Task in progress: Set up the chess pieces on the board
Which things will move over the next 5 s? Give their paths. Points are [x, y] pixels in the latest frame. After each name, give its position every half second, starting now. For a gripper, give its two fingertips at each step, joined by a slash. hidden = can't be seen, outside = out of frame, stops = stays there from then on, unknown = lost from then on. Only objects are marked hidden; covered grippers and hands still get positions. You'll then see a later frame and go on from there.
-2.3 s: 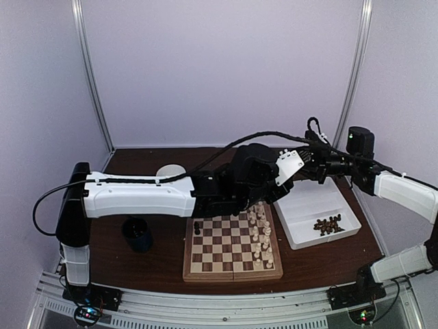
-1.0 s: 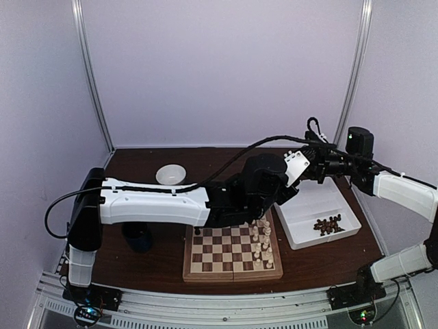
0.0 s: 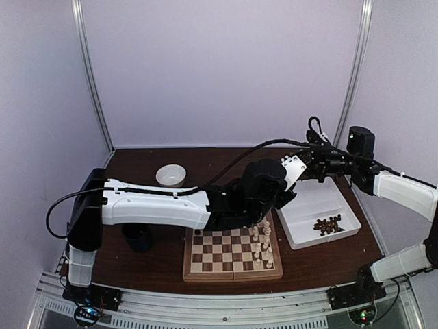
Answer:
robot's left gripper: [284, 168]/[290, 174] [286, 172]/[286, 172] [282, 170]/[287, 175] [282, 168]/[289, 175] [284, 168]/[289, 174] [286, 168]/[288, 171] [284, 163]/[286, 165] [283, 164]/[285, 165] [279, 163]/[284, 167] [280, 160]/[287, 167] [281, 162]/[291, 171]

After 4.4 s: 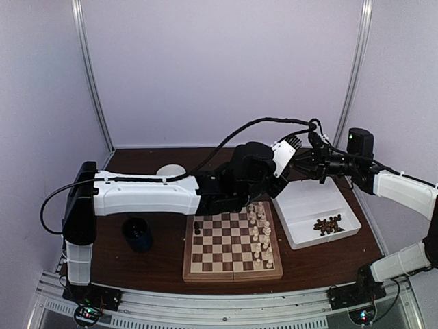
dark chess rook: hidden hidden hidden hidden hidden hidden [296, 164] [301, 162] [307, 158] stops
robot's left gripper: [279, 160]/[287, 167] [282, 161]/[291, 170] [283, 166]/[293, 176] [286, 167]/[293, 175] [285, 163]/[292, 169] [284, 168]/[290, 173] [283, 171]/[286, 174] [244, 193]/[246, 195] [212, 258]/[214, 259] [204, 269]/[205, 271] [203, 266]/[205, 268]
robot's right gripper: [291, 160]/[291, 164] [291, 160]/[291, 164] [290, 161]/[290, 165] [291, 161]/[290, 164] [291, 161]/[291, 164] [291, 160]/[291, 164] [292, 162]/[292, 165] [300, 164]/[300, 167] [305, 161]/[305, 164] stops

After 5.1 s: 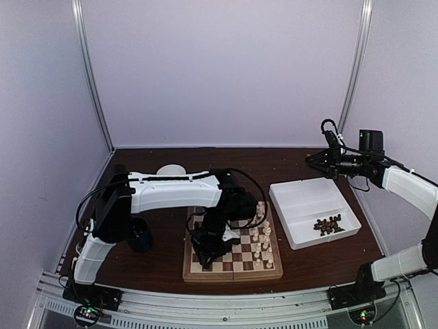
dark chess rook: [308, 158] [308, 158] [308, 158] [297, 166] [287, 175] [280, 180] hidden hidden hidden hidden hidden
robot's left gripper: [203, 266]/[205, 268] [202, 264]/[207, 270] [220, 221]/[228, 230] [256, 155]/[270, 162] [263, 169]/[271, 168] [272, 177]/[279, 176] [277, 182]/[279, 182] [229, 199]/[231, 201] [192, 248]/[193, 250] [200, 255]/[201, 257] [199, 261]/[201, 264]
robot's right gripper: [306, 161]/[306, 163] [306, 161]/[306, 163] [306, 160]/[306, 163] [290, 160]/[290, 161] [284, 188]/[284, 186] [279, 187]/[279, 186] [276, 190]/[277, 188] [289, 191]/[291, 186] [295, 192]/[297, 187] stops

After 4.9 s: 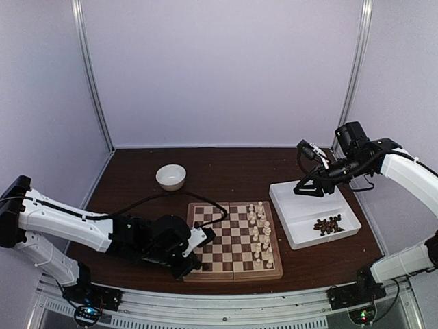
tall dark chess piece: [333, 223] [333, 223] [333, 223] [333, 223] [333, 223] [332, 222] [331, 215] [330, 207] stops
small dark chess piece: [335, 225] [335, 225] [335, 225] [335, 225] [335, 225] [335, 225] [334, 221] [333, 216] stops
robot's left gripper: [199, 262]/[200, 264] [199, 262]/[200, 264] [195, 260]/[200, 267] [198, 221]/[207, 233] [221, 213]/[230, 225] [221, 213]/[230, 225] [226, 211]/[235, 223] [254, 202]/[264, 210] [298, 189]/[306, 189] [317, 191]/[326, 189] [325, 202]/[330, 201]
robot's right gripper: [295, 191]/[298, 186] [295, 191]/[298, 186] [295, 191]/[299, 186] [325, 201]/[330, 197] [339, 218]/[344, 216] [335, 228]/[341, 225] [339, 227]/[342, 225] [337, 213]/[339, 211] [328, 210]/[329, 207] stops

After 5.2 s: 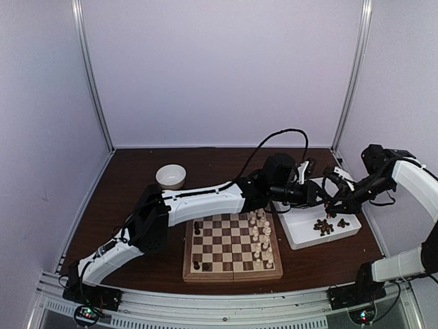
tall dark chess piece: [327, 206] [317, 216] [318, 206] [320, 199] [315, 196] hidden hidden hidden hidden hidden hidden
small dark chess piece: [331, 216] [297, 226] [293, 224] stops
robot's left gripper: [327, 201]/[330, 200] [317, 208]/[319, 207] [318, 198]/[319, 198] [319, 188]/[321, 187] [318, 188]/[320, 188] [262, 184]/[264, 184] [207, 228]/[209, 230] [196, 233]/[198, 235] [199, 235]/[201, 237] stops
robot's right gripper: [327, 211]/[328, 208] [331, 212]/[333, 210] [329, 214]/[331, 209] [322, 208]/[324, 204] stops

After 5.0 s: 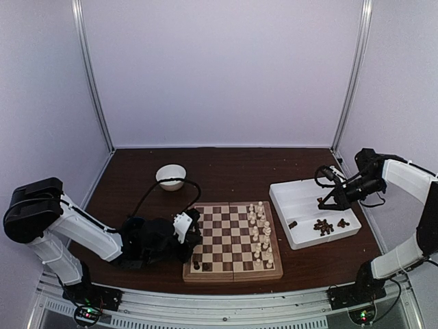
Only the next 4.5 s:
small dark chess piece: [320, 200] [320, 200] [320, 200] [320, 200] [320, 201] [320, 201] [320, 201] [320, 201] [315, 198] [300, 196]
robot's left gripper: [198, 235]/[201, 237] [198, 236]/[202, 239] [195, 235]/[200, 239] [199, 238]/[201, 239] [198, 236]/[200, 238] [198, 236]/[200, 238] [197, 236]/[200, 238] [192, 235]/[200, 242] [179, 218]/[189, 227] [229, 182]/[241, 186]
robot's right gripper: [319, 207]/[320, 206] [319, 207]/[320, 206] [319, 207]/[320, 206] [319, 207]/[320, 206] [319, 208]/[320, 207] [319, 208]/[320, 207] [319, 208]/[320, 207] [319, 208]/[320, 207] [316, 206]/[317, 204] [299, 202]/[299, 199]

